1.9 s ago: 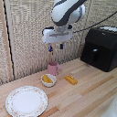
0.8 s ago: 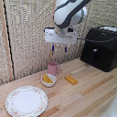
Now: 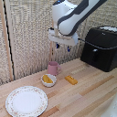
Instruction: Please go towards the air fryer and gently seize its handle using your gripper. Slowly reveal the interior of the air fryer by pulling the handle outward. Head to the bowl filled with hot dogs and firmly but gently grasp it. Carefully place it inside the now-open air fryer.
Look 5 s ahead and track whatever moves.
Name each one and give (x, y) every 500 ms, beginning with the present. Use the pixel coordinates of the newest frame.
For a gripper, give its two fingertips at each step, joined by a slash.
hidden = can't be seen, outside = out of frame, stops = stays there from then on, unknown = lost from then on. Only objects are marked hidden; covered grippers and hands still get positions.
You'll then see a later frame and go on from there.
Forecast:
black air fryer drawer: (99, 56) (99, 56) (99, 56) (99, 56) (99, 56) (99, 56) (99, 56) (99, 56) (98, 56) (97, 56) (96, 57)
gripper: (68, 50)/(59, 48) (71, 52)/(63, 49) (79, 54)/(71, 50) (86, 53)/(80, 50) (93, 56)/(87, 51) (97, 57)/(90, 53) (100, 57)/(92, 53) (97, 56)/(93, 55) (96, 57)/(93, 56) (95, 58)/(91, 56) (92, 59)/(88, 58)

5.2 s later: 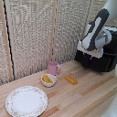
black air fryer drawer: (95, 58) (94, 59) (93, 59) (93, 59) (91, 61) (89, 61) stops
gripper: (91, 59)/(87, 58) (89, 62)/(85, 60) (88, 63)/(84, 61) (88, 62)/(84, 60) (83, 64)/(80, 62) (81, 67)/(77, 65) (83, 64)/(76, 62) (86, 55)/(77, 53) (82, 58)/(72, 58) (77, 62)/(65, 62) (71, 67)/(59, 66)

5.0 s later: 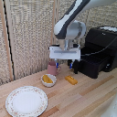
small white bowl: (49, 81) (49, 81) (49, 81) (48, 81) (47, 81) (48, 81) (50, 80) (49, 78) (45, 73) (47, 60) (53, 48)
toy hot dog: (47, 79) (47, 79) (47, 79) (46, 79) (45, 79) (46, 79) (48, 78) (47, 76) (44, 71) (45, 57) (51, 45)
gripper: (70, 67)/(59, 67) (66, 72)/(55, 72) (63, 76)/(53, 77) (62, 80)/(52, 80) (63, 81)/(52, 82) (61, 81)/(52, 81) (58, 79)/(56, 79) (57, 77)/(56, 77) (53, 71)/(52, 71) (55, 58)/(54, 58) (62, 47)/(61, 47)

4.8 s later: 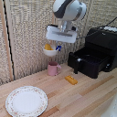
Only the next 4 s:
small white bowl: (51, 51) (57, 44) (68, 43) (78, 44) (86, 48) (88, 53) (85, 60) stops
toy hot dog: (48, 48) (55, 41) (66, 40) (76, 41) (85, 46) (86, 51) (84, 58) stops
gripper: (59, 50)/(58, 50) (66, 44)/(65, 44) (75, 41)/(75, 41) (86, 44)/(86, 44) (95, 49)/(94, 48) (96, 55)/(95, 55) (93, 62)/(93, 62) (92, 60)/(91, 60) (97, 53)/(92, 51)

